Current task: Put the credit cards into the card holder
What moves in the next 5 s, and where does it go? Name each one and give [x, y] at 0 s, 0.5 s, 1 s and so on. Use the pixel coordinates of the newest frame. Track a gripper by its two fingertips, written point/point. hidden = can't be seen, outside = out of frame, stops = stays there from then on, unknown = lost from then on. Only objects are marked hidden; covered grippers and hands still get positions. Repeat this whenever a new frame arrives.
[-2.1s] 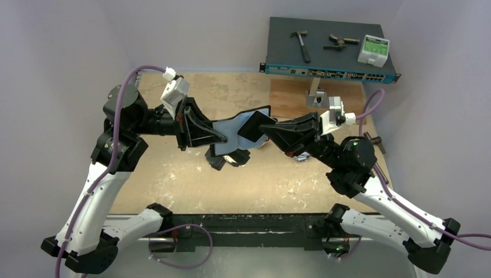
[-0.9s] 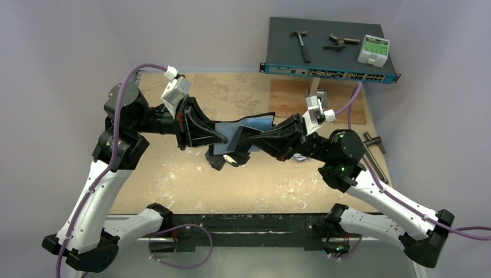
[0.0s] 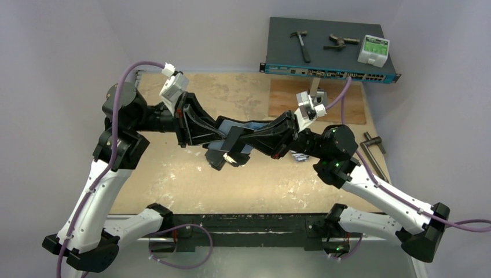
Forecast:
black card holder with blue sleeves: [239, 136] [239, 133] [236, 134] [235, 132] [234, 131] [229, 127] [228, 127] [226, 129] [226, 136] [227, 142] [228, 137]
black credit card: [236, 140] [232, 134] [226, 136] [225, 134] [224, 131] [223, 129] [220, 128] stops
robot's left gripper: [228, 133]/[228, 136] [229, 130]/[228, 133] [229, 130]/[229, 132] [228, 130]/[228, 132] [227, 125]/[227, 127] [226, 123]/[226, 124] [224, 121]/[224, 122] [222, 122]/[223, 124] [224, 125]/[225, 127] [225, 131]/[225, 133] [223, 125]/[224, 126]
robot's right gripper: [241, 136]/[241, 135] [239, 131]/[239, 129] [234, 138]/[235, 130] [242, 136]/[244, 128] [237, 132]/[237, 130] [236, 133]/[237, 132] [226, 134]/[227, 133] [221, 135]/[222, 134] [215, 142]/[216, 141] [231, 141]/[233, 140] [256, 156]/[270, 145]

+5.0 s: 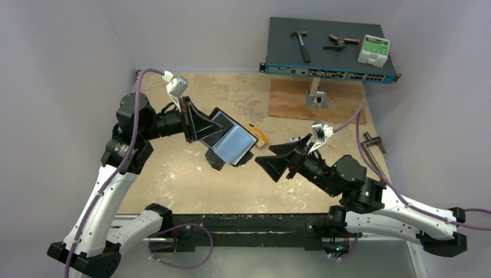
black card holder with blue sleeves: [229, 137] [228, 131] [228, 132] [233, 152] [238, 178] [242, 190] [249, 190] stops
black credit card: [218, 128] [216, 123] [217, 126] [223, 150] [231, 181] [234, 193] [238, 193] stops
robot's left gripper: [223, 125]/[224, 126] [221, 119]/[222, 120] [220, 126]/[221, 126] [211, 147]/[222, 158] [214, 156]/[217, 181] [234, 174]/[222, 196] [235, 179]/[224, 194] [231, 194]/[227, 198] stops
robot's right gripper: [255, 157]/[268, 146] [238, 158]/[246, 147] [235, 144]/[236, 143] [238, 161]/[238, 161] [244, 185]/[245, 185] [255, 191]/[257, 190] [263, 181]/[274, 179] [251, 171]/[252, 171] [246, 181]/[247, 181] [246, 185]/[246, 185] [244, 185]/[245, 185]

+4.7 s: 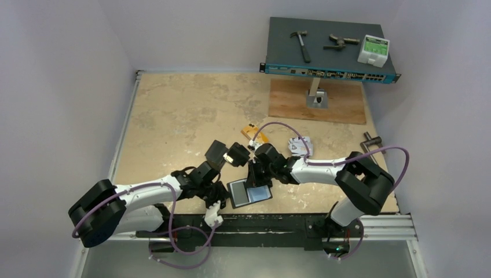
gold card with black stripe: hidden hidden hidden hidden hidden hidden [254, 136] [254, 136] [254, 136] [254, 136] [250, 127]
robot's left gripper: [230, 196]/[230, 196] [230, 196]/[229, 196] [230, 194]/[227, 196] [228, 156]/[221, 172] [222, 136]/[223, 155] [223, 131]/[231, 148] [222, 129]/[232, 145] stops
robot's right gripper: [245, 186]/[246, 185] [241, 186]/[242, 186] [247, 167]/[252, 166] [257, 127]/[273, 127] [259, 130]/[276, 132] [256, 130]/[271, 131] [255, 134]/[268, 135] [256, 136]/[263, 136] [258, 138]/[267, 139] [261, 140]/[269, 141] [266, 140]/[268, 140]

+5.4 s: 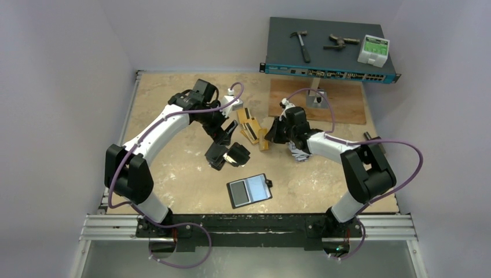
gold credit card: [264, 139] [257, 139] [252, 145] [249, 144] [246, 142] [248, 141] [249, 139] [251, 134] [257, 131] [264, 136] [265, 139]
robot's left gripper: [219, 129]/[230, 144] [223, 132]/[233, 145] [229, 135]/[234, 141] [238, 124]/[239, 126] [244, 134]/[244, 134] [243, 136]/[242, 138] [241, 138]/[241, 141] [241, 139]/[241, 140] [245, 132]/[245, 132] [246, 125]/[246, 126] [244, 121]/[247, 123]
robot's right gripper: [266, 137]/[267, 137] [261, 137]/[261, 137] [256, 143]/[257, 142] [253, 142]/[253, 142] [251, 138]/[251, 137] [252, 136]/[252, 135] [253, 132]/[253, 132] [253, 131]/[253, 130] [265, 122]/[265, 122] [271, 128]/[272, 128] [273, 138]/[274, 138]

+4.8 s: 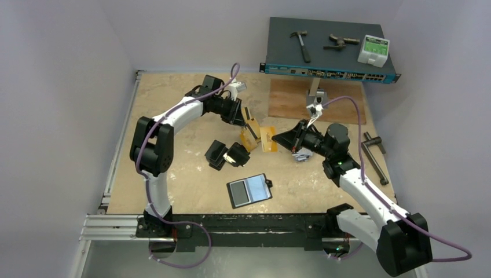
gold credit card: [269, 139] [261, 138] [254, 137] [251, 132] [247, 133] [245, 135] [244, 136] [251, 148] [263, 169] [269, 179] [267, 180]
gold credit card: [248, 141] [250, 147] [253, 153] stops
robot's left gripper: [245, 124]/[246, 125] [241, 116]/[246, 120] [246, 132]/[245, 137] [245, 130]/[245, 133] [244, 132]/[244, 132] [244, 134]/[243, 134] [243, 134]/[243, 134] [235, 138]/[237, 143] [226, 174]/[227, 180] stops
robot's right gripper: [273, 136]/[273, 136] [274, 138]/[274, 138] [259, 133]/[259, 133] [254, 128]/[254, 128] [250, 129]/[250, 127] [246, 129]/[246, 128] [246, 134]/[246, 134] [253, 144]/[254, 143] [270, 175]/[271, 175] [269, 177]/[270, 177] [268, 179]/[269, 179]

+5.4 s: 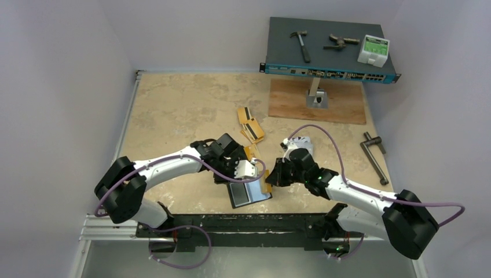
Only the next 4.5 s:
gold credit card: [266, 181] [269, 181] [270, 181] [269, 182] [265, 183] [260, 185] [252, 187] stops
robot's left gripper: [229, 176]/[229, 183] [229, 175]/[228, 182] [229, 175]/[228, 182] [229, 174]/[228, 182] [229, 175]/[228, 182] [229, 174]/[228, 181] [222, 171]/[220, 179] [225, 180]/[221, 187] [235, 188]/[229, 194] [237, 190]/[233, 194]
robot's right gripper: [266, 180]/[267, 180] [269, 179]/[270, 179] [269, 180]/[270, 180] [268, 182]/[269, 182] [264, 182]/[265, 182] [258, 183]/[259, 183] [251, 185]/[252, 184] stops

